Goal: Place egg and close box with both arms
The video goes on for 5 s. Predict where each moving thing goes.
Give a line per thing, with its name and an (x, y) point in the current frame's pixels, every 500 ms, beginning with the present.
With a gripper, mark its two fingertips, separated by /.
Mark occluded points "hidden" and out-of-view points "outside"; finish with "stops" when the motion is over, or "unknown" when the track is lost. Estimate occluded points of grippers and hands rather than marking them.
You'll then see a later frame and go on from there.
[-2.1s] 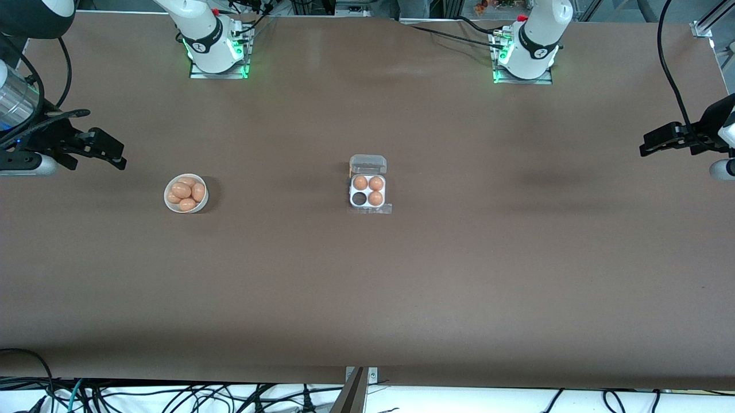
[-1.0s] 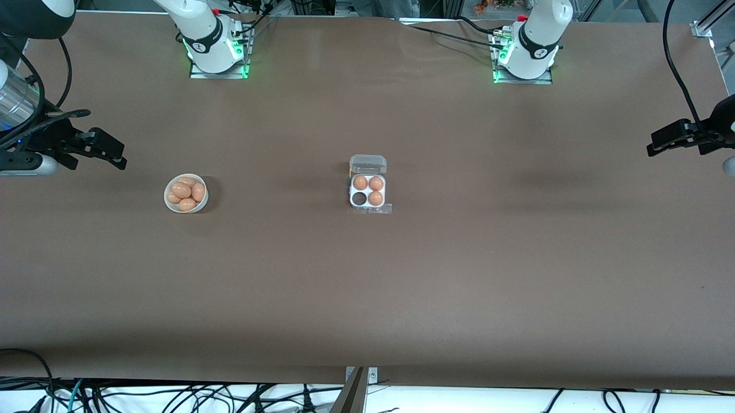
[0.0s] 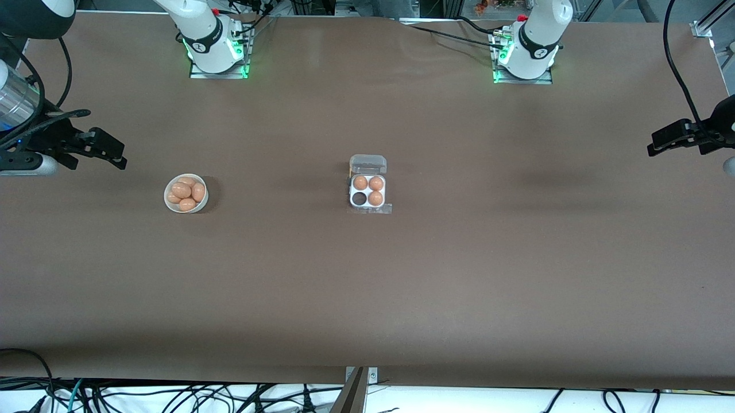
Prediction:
robot's right gripper: (78, 165)/(122, 166) (78, 165)/(123, 165) (78, 165)/(123, 165) (78, 165)/(123, 165) (101, 176)/(142, 176) (138, 196)/(172, 197) (160, 196)/(190, 197) (164, 195)/(194, 196) (172, 195)/(191, 196) stops

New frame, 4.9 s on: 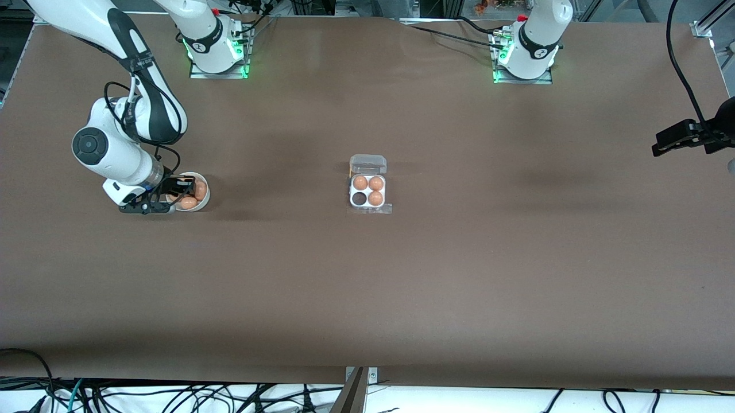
brown egg: (183, 188) (183, 187) (182, 187) (200, 192) (256, 193) (309, 193) (348, 195) (362, 195) hidden hidden hidden
robot's right gripper: (177, 194)/(191, 194) (176, 194)/(191, 194) (173, 197)/(188, 196) (183, 203)/(199, 202) (249, 201)/(264, 204) (308, 190)/(322, 196) (342, 190)/(355, 197) (351, 189)/(364, 196) (356, 189)/(369, 195) (356, 191)/(369, 198) (351, 193)/(370, 203)

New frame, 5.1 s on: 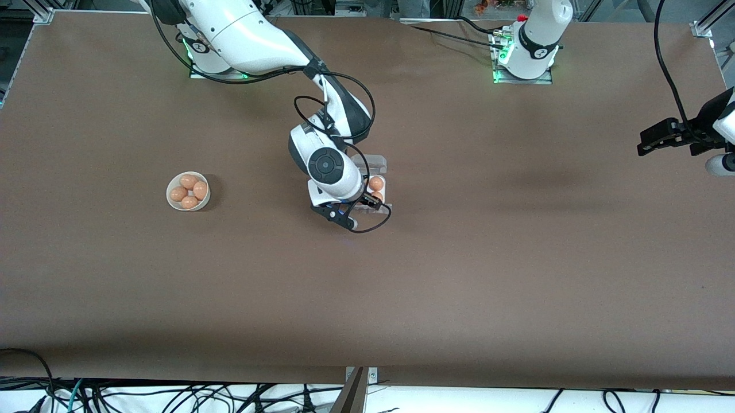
robot's left gripper: (640, 151)/(689, 150) (612, 155)/(660, 156) (545, 150)/(571, 153) (490, 146)/(496, 146) (444, 146)/(445, 146) (406, 134)/(407, 134) (381, 131)/(382, 131) (375, 133)/(376, 133) (374, 152)/(375, 152) (395, 175)/(396, 175) (461, 211)/(480, 207)
robot's right gripper: (350, 193)/(371, 204) (348, 197)/(374, 211) (327, 216)/(357, 226) (282, 223)/(315, 230) (219, 224)/(254, 228) (125, 204)/(167, 205) (67, 151)/(111, 154) (66, 145)/(111, 149) (70, 156)/(114, 160) stops

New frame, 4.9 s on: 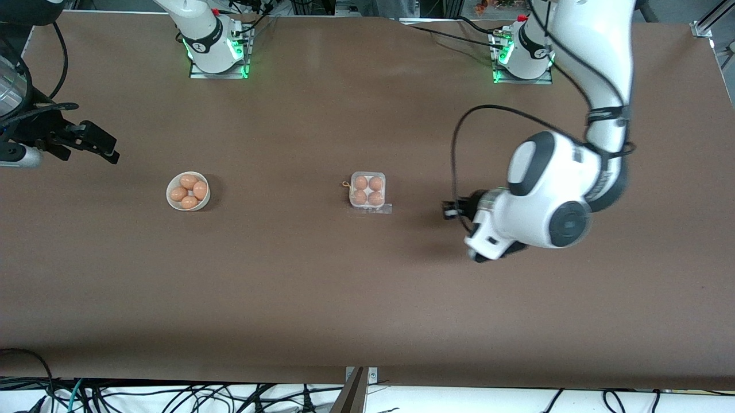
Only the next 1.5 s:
robot's left gripper: (443, 203)/(457, 200) (526, 226)/(564, 223) (605, 229)/(650, 223) (654, 205)/(701, 200)

